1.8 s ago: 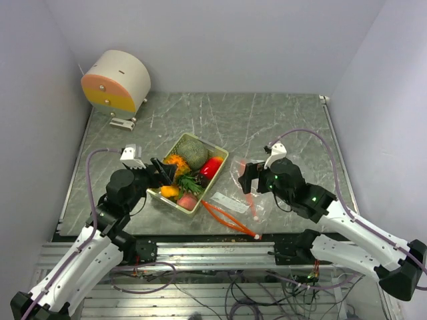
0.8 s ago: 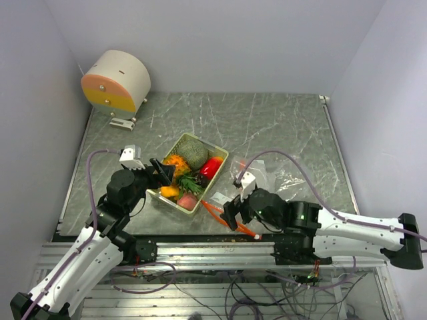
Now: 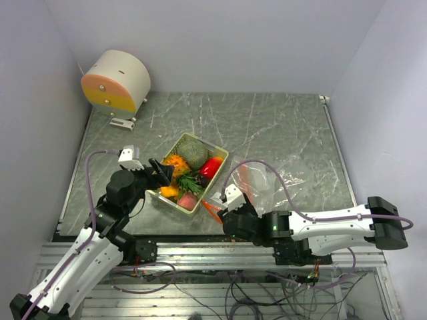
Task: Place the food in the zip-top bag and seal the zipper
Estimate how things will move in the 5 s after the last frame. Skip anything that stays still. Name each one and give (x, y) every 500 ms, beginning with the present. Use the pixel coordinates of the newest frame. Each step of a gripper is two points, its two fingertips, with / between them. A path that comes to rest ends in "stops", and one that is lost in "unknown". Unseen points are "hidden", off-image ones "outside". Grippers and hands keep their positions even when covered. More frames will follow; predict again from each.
clear zip-top bag with orange zipper: (238, 199) (240, 194) (244, 187) (225, 169) (216, 158) (214, 153) (212, 151) (203, 145) (183, 142) (165, 142) (150, 142)
robot's left gripper: (155, 168)/(173, 167) (155, 168)/(173, 166) (155, 165)/(174, 164) (164, 162)/(181, 163) (172, 158)/(187, 160) (178, 161)/(192, 162) (189, 165)/(199, 166) (193, 164)/(193, 164) (162, 153)/(162, 153) (135, 155)/(135, 155) (134, 158)/(134, 158)
robot's right gripper: (226, 217)/(238, 207) (228, 213)/(238, 207) (237, 202)/(238, 202) (222, 170)/(223, 169) (212, 158)/(213, 158) (207, 154)/(208, 154) (203, 152)/(205, 152) (212, 151)/(213, 151) (219, 155)/(221, 155) (192, 157)/(197, 156) (173, 175)/(188, 161)

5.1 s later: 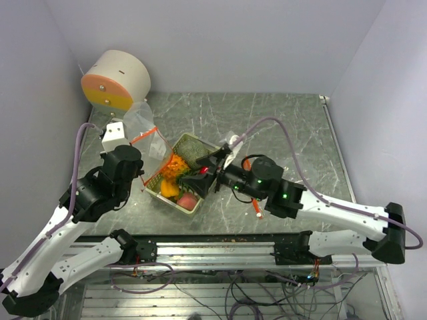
clear zip-top bag with orange zipper: (147, 142) (137, 145) (137, 146) (135, 147) (135, 147) (141, 148) (156, 149) (161, 146) (158, 153) (163, 150) (163, 148)
toy pineapple: (181, 173) (179, 172) (178, 172) (175, 171) (180, 163) (190, 157) (187, 175) (182, 167) (185, 159) (185, 164) (190, 160)
robot's left gripper: (132, 157)/(132, 157) (124, 158)/(124, 158) (122, 160)/(122, 160) (122, 162)/(122, 162) (122, 162)/(122, 162) (127, 162)/(127, 162) (147, 164)/(147, 164) (152, 161)/(152, 161) (155, 162)/(155, 162) (161, 161)/(161, 161) (161, 161)/(161, 161)
robot's right gripper: (182, 178)/(195, 160) (187, 191)/(206, 174) (177, 191)/(195, 175) (180, 187)/(193, 176) (190, 181)/(191, 180) (206, 179)/(207, 177) (206, 198)/(206, 196) (195, 188)/(196, 186) (199, 179)/(201, 177) (199, 185)/(201, 183) (199, 186)/(200, 184)

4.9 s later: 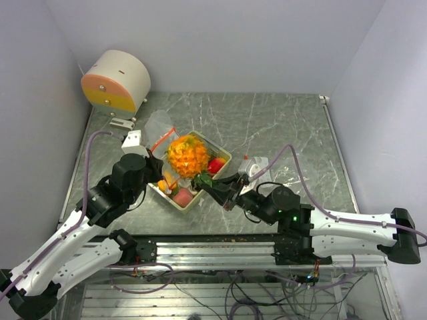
clear zip-top bag with orange zipper: (163, 148) (165, 147) (167, 147) (169, 150) (174, 148) (178, 147) (179, 149) (180, 152) (182, 160) (183, 165) (182, 164)
toy pineapple: (190, 160) (187, 163) (183, 166) (185, 163) (186, 161) (185, 159) (183, 159) (181, 159) (181, 162) (181, 165) (180, 167)
robot's left gripper: (161, 161)/(161, 161) (162, 162)/(162, 162) (164, 163)/(164, 163) (166, 159)/(166, 159) (167, 161)/(167, 161) (169, 161)/(169, 161) (167, 163)/(167, 163) (170, 163)/(170, 163) (173, 164)/(173, 164) (175, 164)/(175, 164) (171, 164)/(171, 164)
robot's right gripper: (202, 184)/(203, 182) (195, 192)/(196, 190) (194, 187)/(195, 186) (192, 187)/(194, 185) (195, 187)/(197, 186) (192, 181)/(193, 180) (191, 187)/(192, 185) (188, 176)/(190, 174) (185, 164)/(191, 161) (183, 163)/(200, 153) (199, 173)/(215, 165)

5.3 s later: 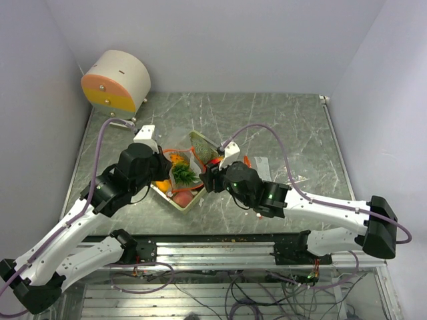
clear zip-top bag with orange zipper: (181, 163) (181, 162) (176, 164) (146, 153) (132, 157) (135, 162) (137, 166) (145, 172) (153, 177) (161, 183) (160, 183)
toy pineapple: (180, 167) (180, 167) (170, 170) (140, 168) (126, 174) (128, 177) (128, 182) (137, 185) (145, 188) (154, 191) (153, 191)
yellow bell pepper: (164, 183) (164, 183) (165, 183) (166, 182) (165, 181) (175, 191) (195, 210) (199, 209) (200, 208) stops
pink peach: (183, 197) (183, 197) (183, 197) (183, 197) (183, 197) (197, 200) (224, 207) (229, 207) (231, 207) stops
pale green basket: (189, 171) (189, 171) (189, 171) (189, 171) (189, 171) (194, 176) (205, 185) (211, 184) (213, 183) stops
green netted melon: (196, 153) (196, 153) (196, 153) (196, 153) (196, 153) (194, 158) (191, 167) (197, 166) (200, 165) (202, 165) (203, 167)
red mango: (213, 168) hidden (213, 168) (212, 168) (211, 168) (212, 168) (215, 167) (221, 166) (225, 166) stops
dark purple plum: (198, 183) (198, 183) (198, 183) (198, 183) (198, 183) (206, 184) (221, 185) hidden hidden hidden hidden
white garlic bulb: hidden hidden (185, 183) (185, 183) (185, 183) (194, 188) (211, 197) hidden hidden hidden hidden
robot's left gripper: (171, 164)/(171, 164) (167, 164)/(167, 164) (154, 159)/(154, 159) (123, 141)/(123, 141) (119, 153)/(119, 153) (113, 156)/(113, 156) (119, 159)/(119, 159) (140, 166)/(140, 166) (150, 171)/(150, 171) (149, 172)/(149, 172) (147, 172)/(147, 172)
robot's right gripper: (200, 174)/(211, 169) (199, 168)/(200, 168) (196, 154)/(200, 151) (206, 175)/(219, 163) (205, 173)/(222, 169) (208, 175)/(216, 175) (229, 171)/(233, 171) (234, 167)/(250, 167) (216, 183)/(233, 175) (200, 205)/(216, 191) (198, 215)/(210, 201)

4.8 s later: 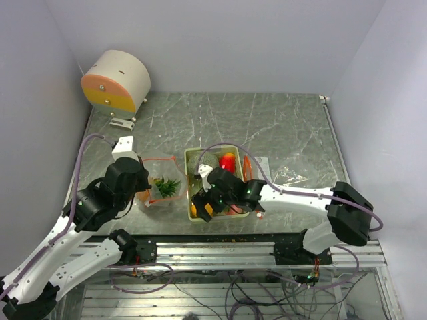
toy pineapple: (153, 191) (153, 191) (153, 191) (155, 192) (157, 193) (156, 194) (157, 197) stops
yellow bell pepper: (202, 209) (203, 209) (203, 208) (198, 197) (182, 191) (172, 172) (166, 174) (160, 176) stops
robot's left gripper: (147, 172)/(147, 172) (146, 172)/(146, 172) (146, 172)/(146, 172) (148, 174)/(148, 174) (154, 172)/(154, 172) (155, 172)/(155, 172) (156, 173)/(156, 173) (155, 174)/(155, 174) (153, 175)/(153, 175) stops
robot's right gripper: (198, 215)/(212, 199) (197, 215)/(208, 202) (199, 210)/(210, 199) (195, 200)/(204, 186) (177, 198)/(183, 182) (167, 173)/(181, 163) (161, 177)/(182, 162) (184, 177)/(207, 161) (215, 201)/(239, 191) (221, 207)/(243, 199) (222, 203)/(237, 197)

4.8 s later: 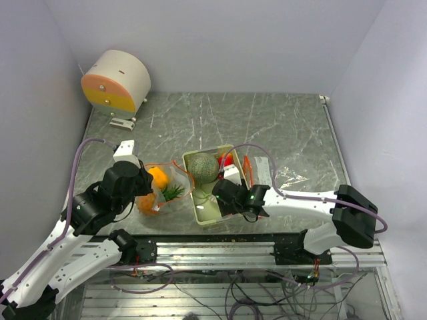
pink peach: hidden hidden (171, 175) (171, 180) (171, 186) stops
pale green basket: (218, 185) (218, 185) (218, 185) (218, 185) (218, 185) (218, 184) (217, 182) (216, 178) (215, 175) stops
green netted melon: (204, 168) (204, 168) (204, 168) (204, 168) (204, 168) (202, 167) (201, 165) (199, 163) (197, 161) stops
red mango: (225, 167) hidden hidden hidden (225, 168) hidden hidden hidden (217, 157) stops
dark purple plum: hidden hidden hidden hidden (233, 187) (232, 186) (231, 183) (230, 180) (230, 177) (229, 175) (229, 173)
white garlic bulb: (221, 199) (221, 199) (221, 199) (221, 199) (221, 199) (220, 198) (219, 195) (219, 192) stops
robot's right gripper: (223, 207)/(238, 201) (205, 190)/(218, 182) (170, 185)/(180, 173) (164, 181)/(181, 164) (203, 160)/(226, 155) (216, 170)/(237, 164) (219, 170)/(235, 165) (219, 171)/(231, 167) (219, 160)/(229, 158) (210, 146)/(225, 145) (210, 147)/(224, 148)

